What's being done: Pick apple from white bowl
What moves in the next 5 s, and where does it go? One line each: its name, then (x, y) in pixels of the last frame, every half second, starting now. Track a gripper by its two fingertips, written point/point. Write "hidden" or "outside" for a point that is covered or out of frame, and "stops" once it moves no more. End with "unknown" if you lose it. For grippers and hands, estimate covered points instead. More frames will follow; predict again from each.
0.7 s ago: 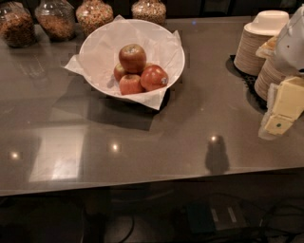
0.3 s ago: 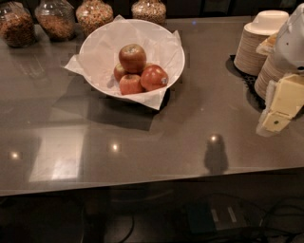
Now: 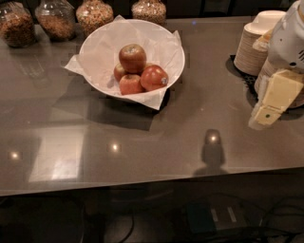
robot gripper with yellow fingers: (256, 126)/(255, 47) (225, 109)/(235, 41) (199, 94)/(217, 35) (176, 81)/(197, 30) (160, 72)/(182, 26) (148, 67)/(169, 25) (138, 66)/(160, 27) (131, 68)/(152, 31) (127, 70)/(146, 36) (126, 72)/(142, 41) (126, 73)/(140, 46)

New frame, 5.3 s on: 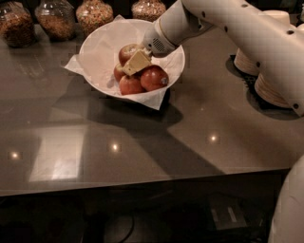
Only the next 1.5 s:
red-green apple with sticker: (133, 58) (129, 57) (130, 45) (132, 34)
robot gripper with yellow fingers: (126, 72)/(139, 47) (123, 72)/(136, 47) (124, 61)/(137, 35) (127, 51)/(140, 24)

